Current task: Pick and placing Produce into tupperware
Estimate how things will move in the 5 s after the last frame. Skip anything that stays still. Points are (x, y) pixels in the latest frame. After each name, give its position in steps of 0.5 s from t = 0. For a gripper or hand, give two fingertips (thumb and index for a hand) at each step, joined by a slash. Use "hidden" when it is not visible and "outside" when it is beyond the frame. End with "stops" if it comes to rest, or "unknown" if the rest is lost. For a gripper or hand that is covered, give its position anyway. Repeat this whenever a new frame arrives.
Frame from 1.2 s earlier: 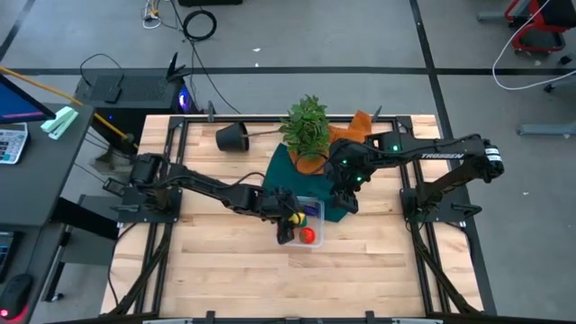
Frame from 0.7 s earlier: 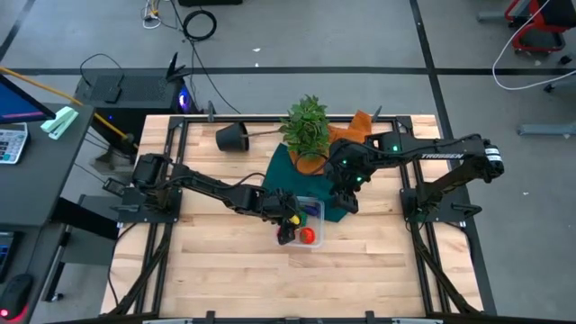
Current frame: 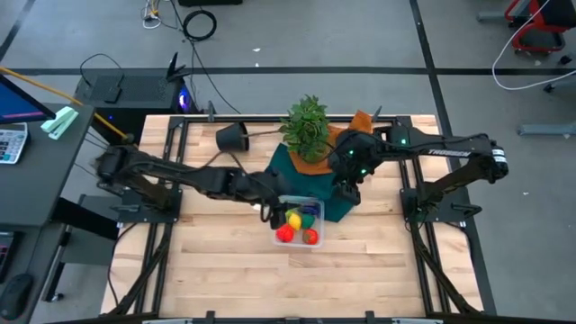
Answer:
robot's left gripper: (298, 195)/(300, 207) (291, 187)/(291, 189) (263, 182)/(263, 182) (245, 178)/(245, 178) (234, 180)/(234, 180) (228, 181)/(228, 181) (224, 179)/(224, 179) (227, 183)/(226, 183) stops
robot's right gripper: (331, 198)/(331, 188) (341, 178)/(341, 176) (360, 159)/(360, 159) (364, 163)/(364, 163) (358, 172)/(358, 172) (360, 172)/(360, 172) (365, 169)/(365, 169) (389, 156)/(389, 156) (397, 158)/(397, 158) (378, 166)/(378, 166) (361, 175)/(361, 175)

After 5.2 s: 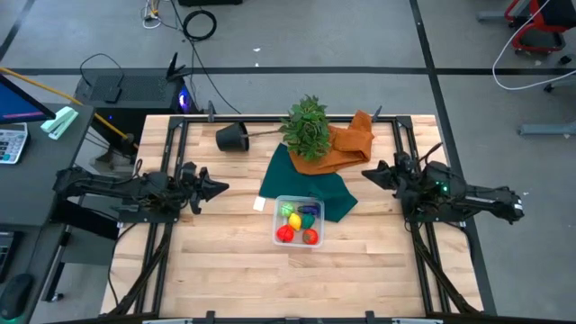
human hand: outside outside outside outside outside outside outside outside (11, 271)/(31, 270) (10, 279)/(27, 277) (8, 285)/(24, 283)
robot's right gripper: (362, 173)/(362, 173) (360, 174)/(360, 174) (355, 181)/(355, 181) (356, 189)/(356, 189) stops

